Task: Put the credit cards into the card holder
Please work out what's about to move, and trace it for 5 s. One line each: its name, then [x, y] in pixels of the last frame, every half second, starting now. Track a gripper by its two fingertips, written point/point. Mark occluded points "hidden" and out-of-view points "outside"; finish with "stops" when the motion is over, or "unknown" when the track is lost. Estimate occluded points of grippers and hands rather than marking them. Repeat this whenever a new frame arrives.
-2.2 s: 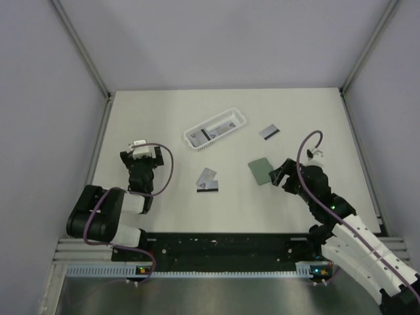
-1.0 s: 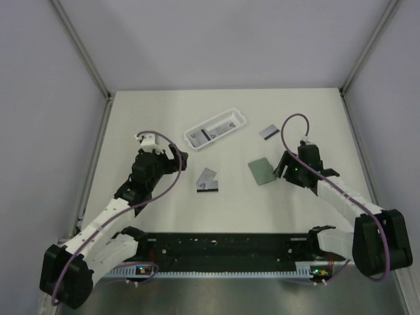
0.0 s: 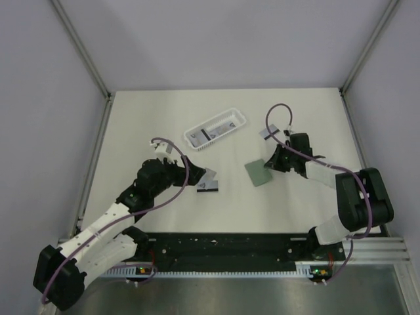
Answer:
green card holder: [259, 173] [250, 173] [242, 171] [243, 174] [244, 183] [245, 193] [246, 202] [247, 204] [248, 199] [250, 177] [255, 169]
robot's left gripper: [187, 170]/[204, 170] [207, 170]/[218, 174] [227, 175]/[238, 180] [238, 175]/[238, 175] [232, 191]/[232, 191] [236, 203]/[236, 203] [240, 206]/[240, 206] [243, 209]/[243, 209] [232, 198]/[246, 213] [200, 170]/[226, 188] [237, 188]/[244, 205]
robot's right gripper: [266, 165]/[266, 165] [261, 161]/[261, 161] [252, 164]/[252, 164] [253, 166]/[255, 167] [259, 163]/[265, 166] [254, 182]/[264, 188] [254, 191]/[257, 193] [254, 193]/[255, 195] [255, 193]/[255, 193] [262, 169]/[262, 169] [268, 165]/[268, 165]

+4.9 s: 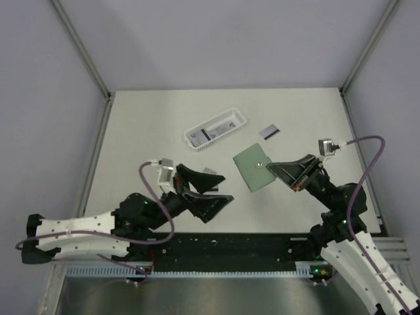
green card holder: [255, 167] [259, 174] [260, 179] [258, 183] [257, 181] [238, 175] [233, 182] [232, 182] [230, 182] stops
robot's left gripper: [224, 178]/[233, 196] [247, 191]/[245, 204] [251, 187]/[251, 193] [252, 182]/[252, 188] [252, 179]/[252, 179] [235, 178]/[236, 178] [230, 180]/[231, 181] [227, 182]/[228, 182] [223, 182]/[224, 183] [224, 180]/[225, 180] [226, 180]/[227, 180]
robot's right gripper: [267, 164]/[267, 164] [272, 169]/[272, 169] [273, 174]/[273, 174] [271, 178]/[271, 178] [277, 178]/[278, 172] [270, 167]/[277, 165] [238, 182]/[247, 180] [232, 177]/[241, 177] [237, 183]/[245, 183] [253, 176]/[262, 174] [227, 186]/[235, 185]

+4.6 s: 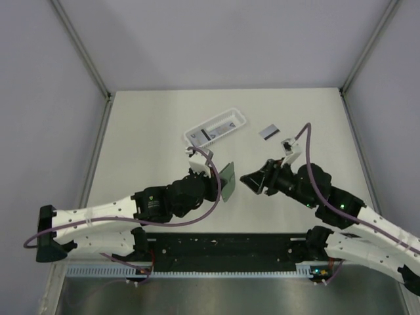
green card holder: [227, 182] [228, 182] [229, 183] [232, 188] [236, 200] [248, 215] stops
robot's left gripper: [224, 180]/[225, 180] [226, 180]/[227, 180] [226, 181]/[227, 181] [230, 182]/[231, 183] [232, 201]/[233, 201] [235, 201]/[247, 205] [196, 184]/[207, 182] [189, 187]/[192, 186] stops
robot's right gripper: [241, 178]/[250, 176] [228, 184]/[236, 183] [235, 181]/[243, 181] [252, 179]/[260, 180] [266, 175]/[276, 175] [263, 175]/[277, 176] [231, 180]/[241, 179] [247, 145]/[257, 147] [259, 120]/[272, 122] [268, 124]/[281, 126] [268, 124]/[278, 126]

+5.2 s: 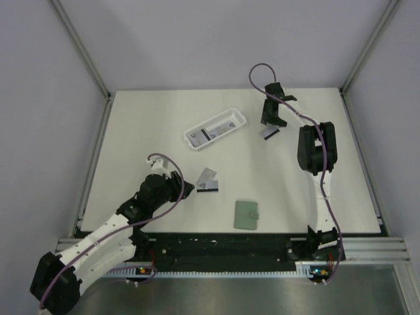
grey card with black stripe: [269, 132] [269, 133] [269, 133] [270, 133] [270, 133] [268, 135] [262, 142] [261, 155] [257, 167] [250, 178] [242, 189]
robot's right gripper: [266, 125]/[278, 127] [262, 131]/[272, 132] [257, 145]/[267, 146] [272, 110]/[281, 113] [275, 122]/[282, 125] [278, 130]/[280, 131] [264, 134]/[267, 135] [259, 147]/[263, 148] [256, 157]/[262, 158] [252, 167]/[259, 170] [237, 176]/[244, 179]

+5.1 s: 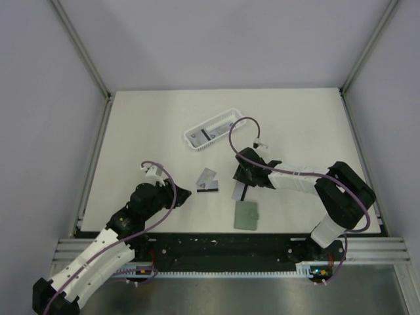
grey card with black stripe: [240, 191] [235, 194] [221, 200] [216, 203] [214, 206] [211, 210] [207, 213] [208, 218] [208, 223] [210, 228] [212, 227]
robot's left gripper: [185, 192]/[190, 192] [185, 194]/[190, 193] [185, 194]/[190, 193] [187, 197]/[191, 196] [194, 200]/[195, 200] [196, 202]/[196, 202] [196, 208]/[196, 208] [203, 220]/[203, 220] [201, 224]/[201, 224] [201, 226]/[201, 226] [202, 228]/[202, 228]
robot's right gripper: [236, 177]/[244, 180] [243, 186]/[250, 189] [228, 194]/[236, 196] [228, 200]/[237, 200] [219, 193]/[225, 192] [211, 205]/[217, 204] [211, 207]/[216, 206] [211, 209]/[216, 208] [210, 216]/[216, 215] [211, 228]/[220, 226] [217, 234]/[225, 235]

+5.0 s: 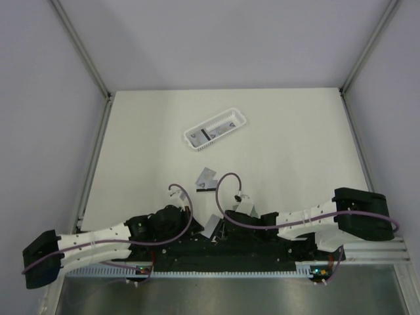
grey card with black stripe: [212, 227] [211, 226] [207, 227] [208, 222] [217, 204] [218, 198] [218, 209] [221, 213] [220, 210] [225, 209] [245, 194]
robot's left gripper: [202, 228]/[202, 228] [203, 233]/[203, 233] [203, 235]/[203, 235] [203, 235]/[203, 235] [202, 212]/[211, 213] [211, 198]/[218, 206] [219, 204]/[219, 204] [224, 208]/[224, 208] [223, 207]/[223, 207] [221, 202]/[224, 209] [215, 197]/[221, 201]
robot's right gripper: [218, 234]/[226, 235] [213, 232]/[219, 234] [216, 233]/[217, 233] [210, 235]/[210, 235] [221, 208]/[221, 208] [219, 215]/[219, 215] [220, 215]/[220, 212] [220, 214]/[221, 211] [220, 214]/[221, 212] [222, 211]/[222, 211] [250, 194]/[250, 194]

